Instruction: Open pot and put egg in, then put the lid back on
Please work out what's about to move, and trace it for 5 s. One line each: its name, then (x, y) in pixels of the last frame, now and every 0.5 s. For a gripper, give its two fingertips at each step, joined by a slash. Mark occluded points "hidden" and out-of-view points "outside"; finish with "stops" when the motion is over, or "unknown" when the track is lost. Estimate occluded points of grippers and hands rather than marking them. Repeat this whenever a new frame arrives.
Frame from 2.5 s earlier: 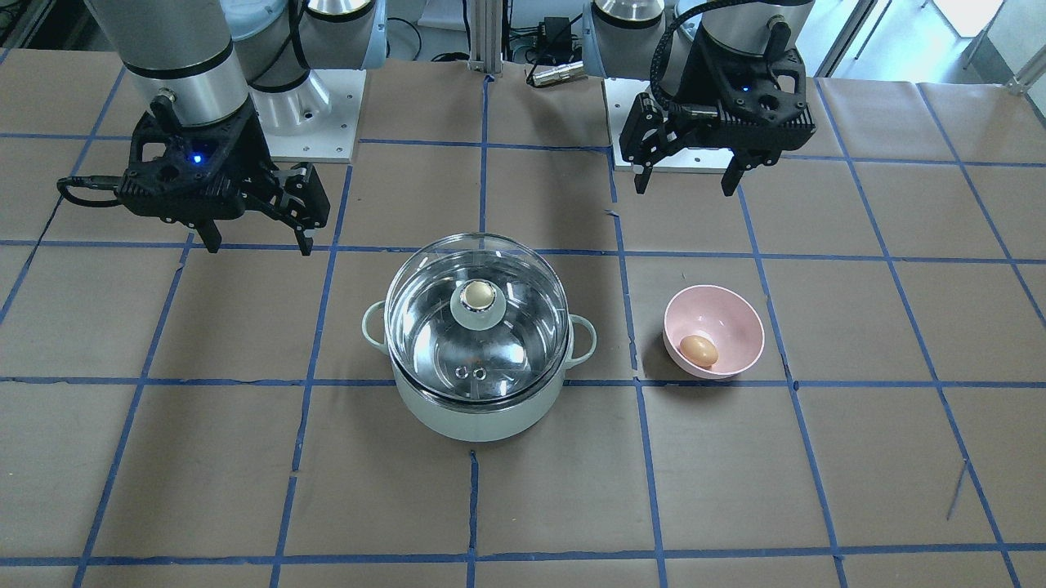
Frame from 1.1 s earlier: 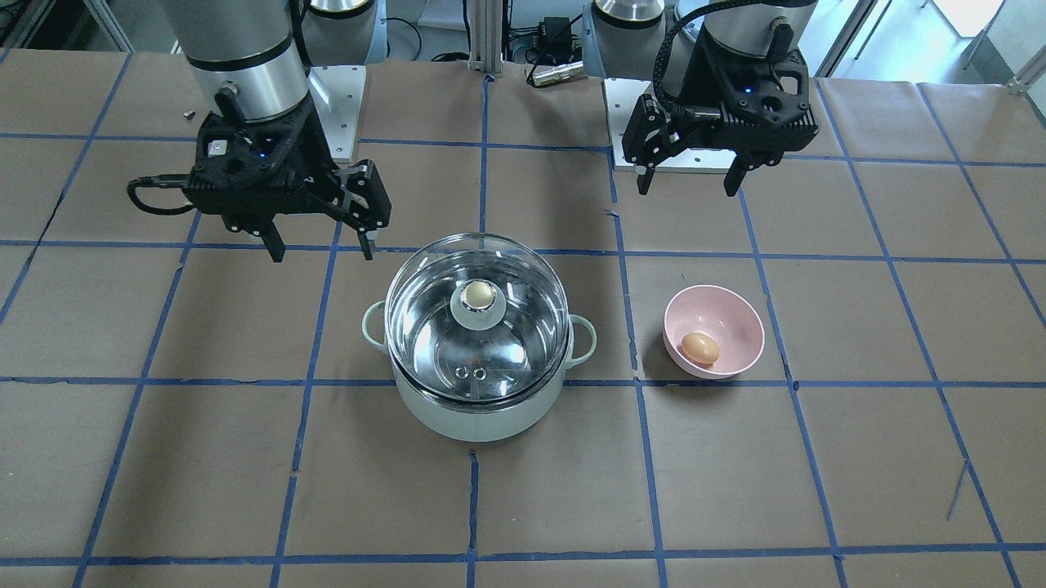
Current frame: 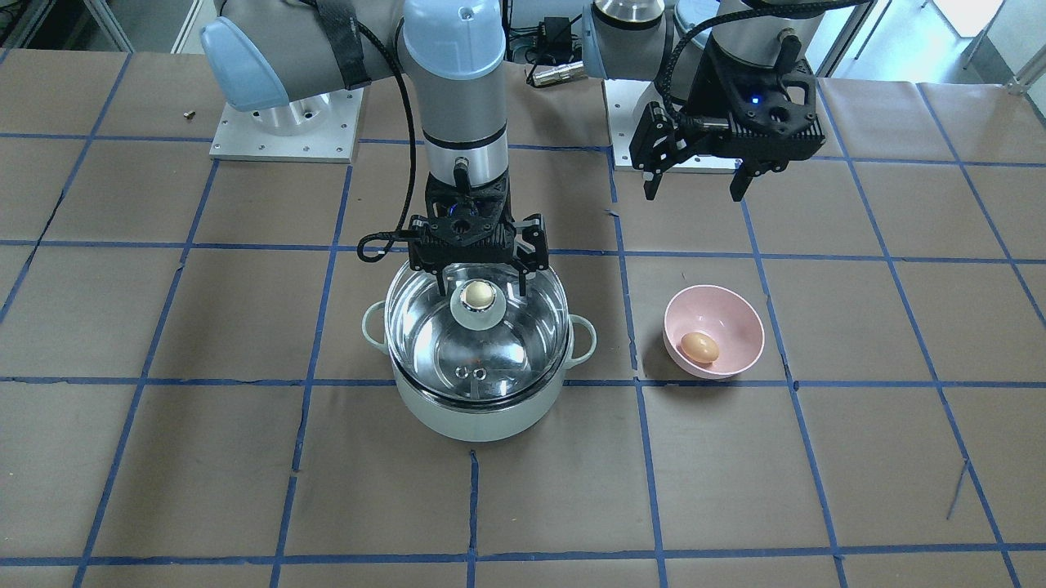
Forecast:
glass pot lid: (477, 317) (477, 317) (477, 317) (443, 321) (397, 325) (316, 297) (257, 271) (263, 269) (268, 267) stops
robot's left gripper: (732, 198)/(656, 197) (771, 241)/(704, 246) (752, 291)/(692, 293) (745, 321)/(689, 324) (740, 329)/(685, 330) (739, 332)/(683, 331) (737, 336)/(682, 331) (738, 336)/(683, 331) (735, 334)/(681, 330) stops
robot's right gripper: (511, 287)/(440, 285) (509, 287)/(441, 286) (505, 290)/(443, 288) (491, 296)/(455, 296) (460, 297)/(421, 296) (322, 285)/(277, 282) (267, 245)/(219, 243) (266, 241)/(219, 238) (272, 241)/(227, 239) (282, 242)/(238, 241) (282, 243)/(238, 242)

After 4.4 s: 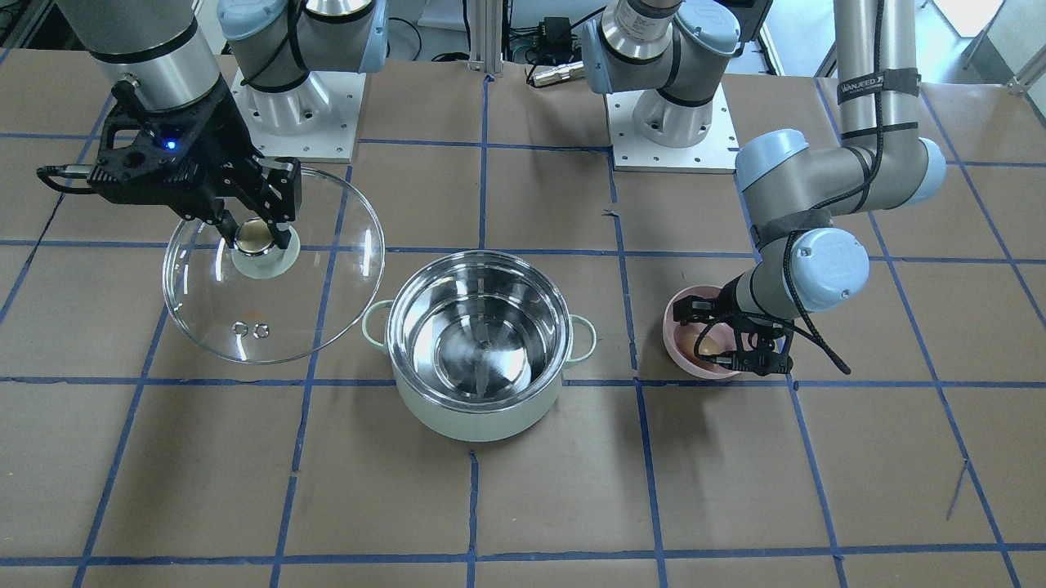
robot's left gripper: (732, 331)/(678, 329) (730, 330)/(677, 327) (728, 327)/(675, 325) (728, 326)/(674, 323) (737, 334)/(682, 332) (735, 351)/(680, 349) (731, 352)/(677, 350) stops

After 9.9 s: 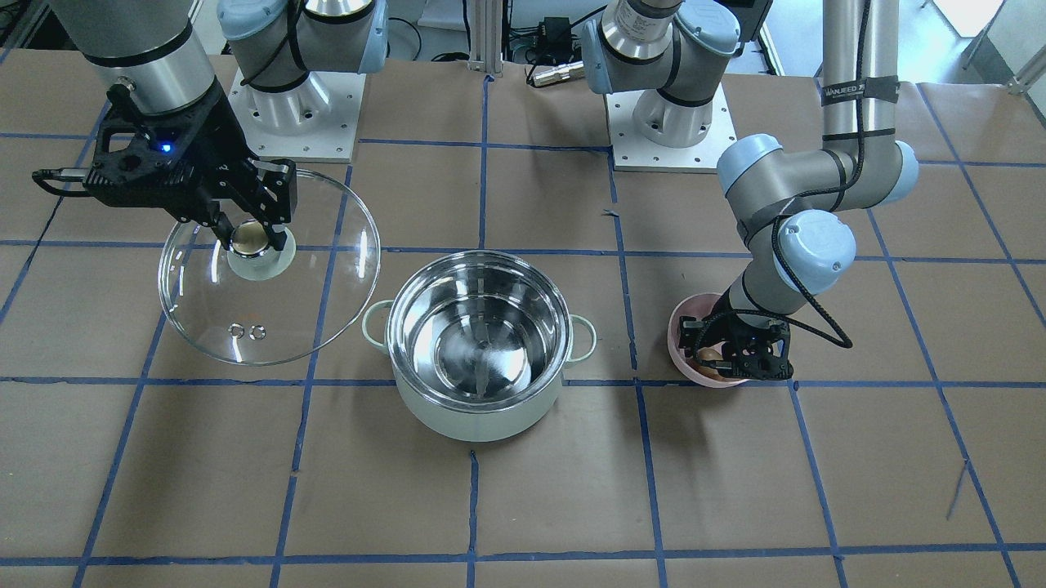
brown egg: (709, 359) (712, 359) (713, 360) (714, 360) (714, 361) (713, 362) (713, 363) (713, 363) (713, 363) (718, 342) (716, 319)
robot's left gripper: (716, 363)/(683, 362) (718, 368)/(684, 367) (718, 369)/(684, 368) (724, 370)/(682, 369) (723, 370)/(681, 368) (716, 371)/(679, 370) (712, 372)/(683, 371) (711, 373)/(684, 372) (713, 373)/(686, 372) (720, 351)/(692, 350) (728, 316)/(698, 316)

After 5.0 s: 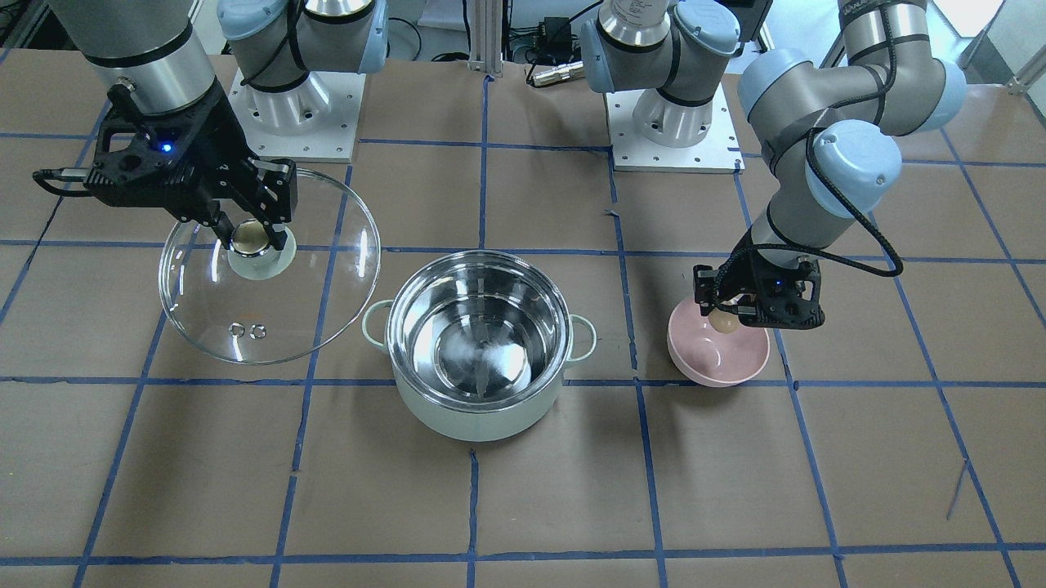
glass pot lid: (268, 268) (267, 268) (265, 268) (236, 272) (247, 272) (290, 267) (353, 270) (453, 286) (486, 299) (481, 308) (477, 317)
brown egg: (724, 319) (643, 322) (562, 326) (507, 345) (498, 360) (513, 368) (523, 373) stops
robot's left gripper: (728, 317)/(699, 316) (657, 316)/(625, 316) (528, 326)/(494, 328) (502, 336)/(468, 337) (580, 281)/(509, 278) (685, 197)/(610, 193) (698, 188)/(622, 183) stops
robot's right gripper: (278, 244)/(234, 242) (278, 244)/(233, 242) (269, 246)/(224, 245) (228, 251)/(183, 250) (224, 251)/(178, 250) (240, 248)/(194, 247) (354, 243)/(311, 242) (476, 256)/(436, 255) (489, 269)/(451, 268) (485, 280)/(449, 280) (486, 285)/(450, 285)

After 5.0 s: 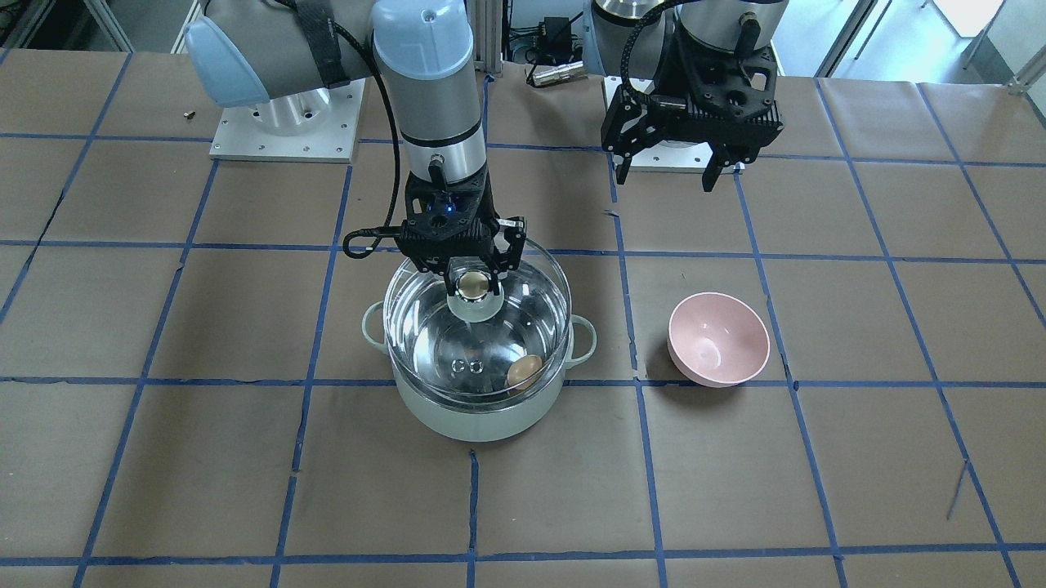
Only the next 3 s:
robot's right gripper: (486, 285)/(449, 284) (497, 287)/(442, 288) (455, 300)/(379, 300) (352, 275)/(266, 269) (326, 249)/(240, 242) (321, 241)/(235, 235) (323, 232)/(236, 234)

